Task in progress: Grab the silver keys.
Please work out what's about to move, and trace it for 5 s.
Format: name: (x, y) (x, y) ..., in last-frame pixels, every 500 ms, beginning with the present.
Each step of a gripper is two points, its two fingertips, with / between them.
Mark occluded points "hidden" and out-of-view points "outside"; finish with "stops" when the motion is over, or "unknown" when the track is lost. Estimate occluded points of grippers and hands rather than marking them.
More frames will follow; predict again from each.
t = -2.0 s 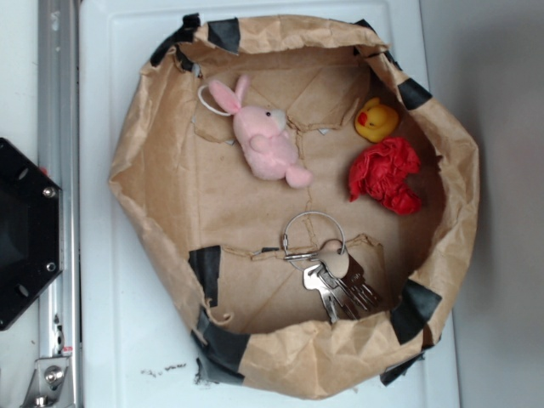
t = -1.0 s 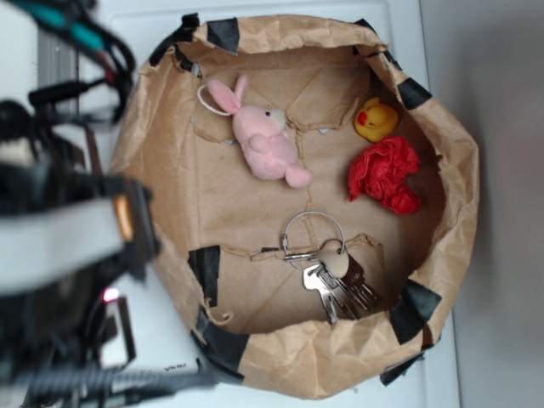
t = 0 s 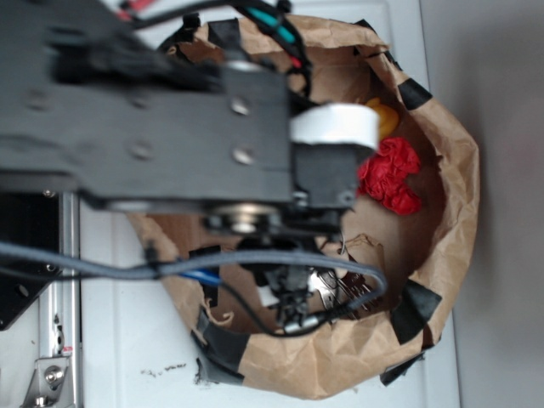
silver keys on a ring: (332, 270) (332, 270) (332, 270) (332, 270) (332, 270) (330, 269) (330, 269) (319, 272) (319, 272) (320, 272) (327, 273)
pink plush bunny: hidden hidden hidden (264, 135) (267, 131) (274, 124) (274, 124) hidden hidden hidden (281, 114)
black robot gripper: (253, 208)/(308, 208) (264, 212)/(319, 212) (272, 212)/(326, 212) (290, 209)/(342, 205) (306, 202)/(356, 193) (325, 203)/(370, 190) (327, 204)/(361, 196) (290, 204)/(330, 187) (274, 183)/(321, 166) (268, 200)/(315, 185) (272, 224)/(316, 211)

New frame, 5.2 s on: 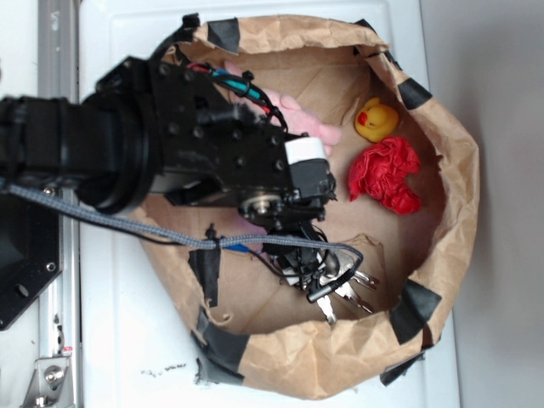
silver keys on a ring: (330, 274) (329, 273) (326, 272) (321, 272) (320, 272) hidden (252, 149) (246, 157) (246, 157) (246, 157) (250, 161)
pink plush bunny: (281, 114) (281, 114) (281, 114) (281, 114) hidden (281, 114) (285, 112) hidden (301, 109) (301, 109) (305, 103)
black robot gripper: (274, 234)/(316, 221) (278, 233)/(311, 224) (291, 230)/(306, 225) (295, 227)/(306, 223) (294, 207)/(305, 203) (286, 158)/(297, 155) (274, 109)/(288, 105) (271, 116)/(292, 109) (250, 147)/(287, 137) (242, 172)/(288, 160) (257, 176)/(301, 165)

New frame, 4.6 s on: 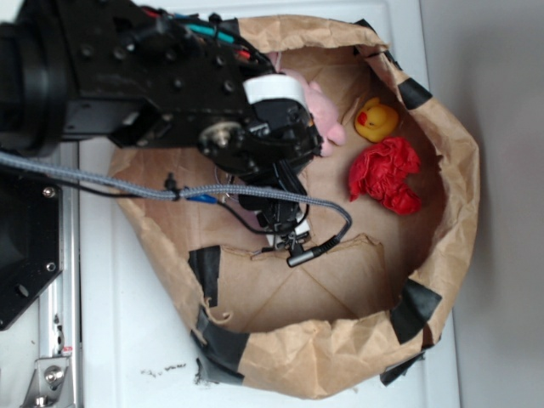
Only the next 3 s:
silver keys on a ring: (246, 157) (251, 162) (252, 163) (244, 163) (236, 163) (237, 182) (238, 201)
pink plush bunny: (301, 109) (307, 102) stops
black robot gripper: (244, 174)/(291, 161) (260, 176)/(303, 166) (262, 172)/(299, 173) (257, 167)/(282, 168) (252, 161)/(265, 163) (250, 174)/(263, 175) (247, 186)/(260, 187)

